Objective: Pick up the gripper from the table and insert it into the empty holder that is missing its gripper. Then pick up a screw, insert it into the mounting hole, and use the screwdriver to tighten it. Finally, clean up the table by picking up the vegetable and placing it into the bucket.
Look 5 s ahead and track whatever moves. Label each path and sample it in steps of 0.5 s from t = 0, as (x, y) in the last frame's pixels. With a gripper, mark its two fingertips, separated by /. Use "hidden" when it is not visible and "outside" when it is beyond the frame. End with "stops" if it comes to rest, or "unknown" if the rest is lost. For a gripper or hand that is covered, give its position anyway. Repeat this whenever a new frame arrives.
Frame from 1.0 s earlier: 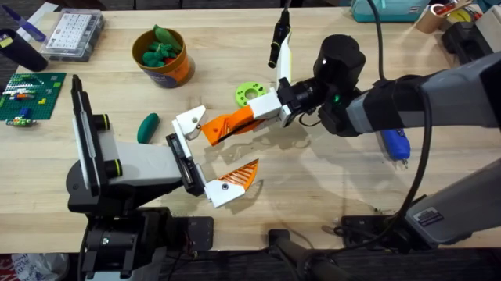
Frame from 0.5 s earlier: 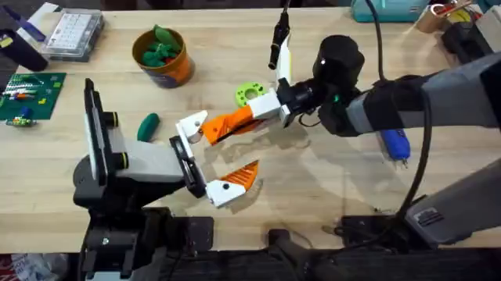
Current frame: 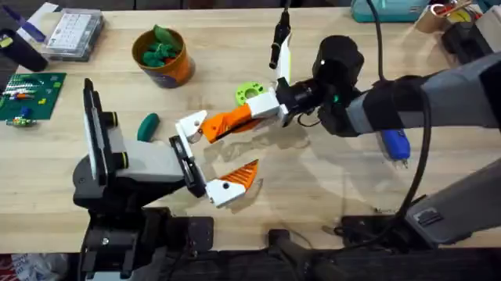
orange gripper finger: (225, 126) (225, 126) (221, 128) (214, 128) (213, 129) (213, 129) (211, 129) (209, 128) (208, 127) (210, 128) (216, 134)
robot's right gripper: (228, 125)/(228, 125) (227, 125)/(227, 125) (226, 126)/(226, 126) (214, 127)/(214, 127) (212, 123)/(212, 123) (213, 127)/(213, 127) (208, 123)/(208, 123) (205, 122)/(205, 122) (205, 122)/(205, 122) (202, 124)/(206, 128) (203, 133)/(213, 144)

